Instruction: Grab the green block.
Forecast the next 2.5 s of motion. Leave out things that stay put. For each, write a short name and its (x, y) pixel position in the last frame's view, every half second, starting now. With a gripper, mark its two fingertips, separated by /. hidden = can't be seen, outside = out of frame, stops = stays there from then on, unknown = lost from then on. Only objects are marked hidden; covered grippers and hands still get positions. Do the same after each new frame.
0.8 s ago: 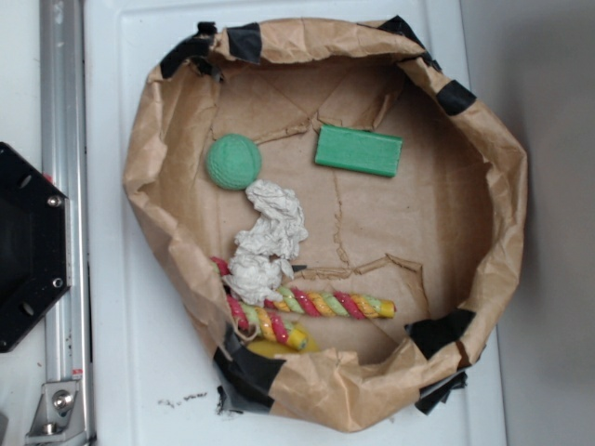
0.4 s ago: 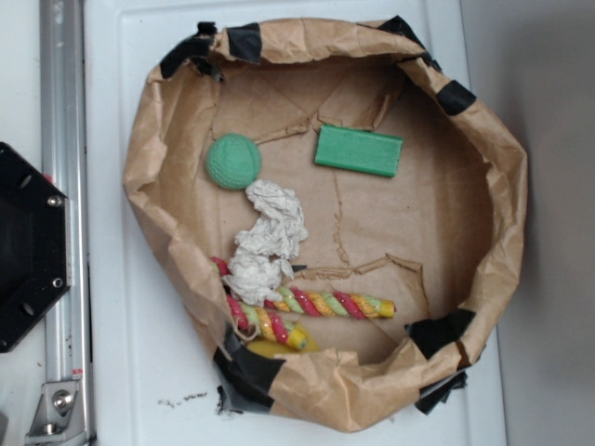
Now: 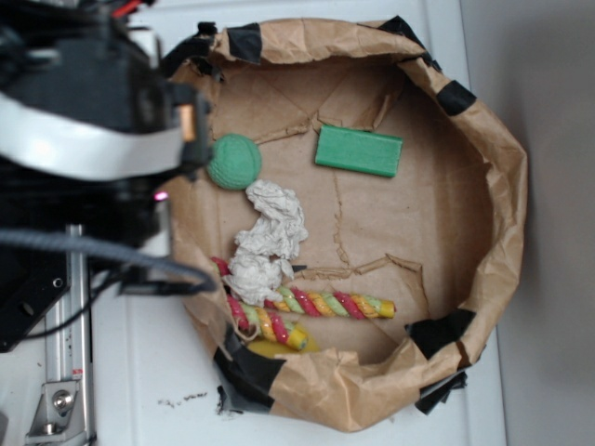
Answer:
green block: (358, 151) (358, 151) (358, 153) (357, 155) (356, 158) (341, 173)
robot gripper: (153, 116)/(139, 218) (251, 107)/(236, 192) (319, 107)/(304, 177) (342, 120)/(330, 179) (365, 132)/(356, 181) (362, 147)/(355, 200)

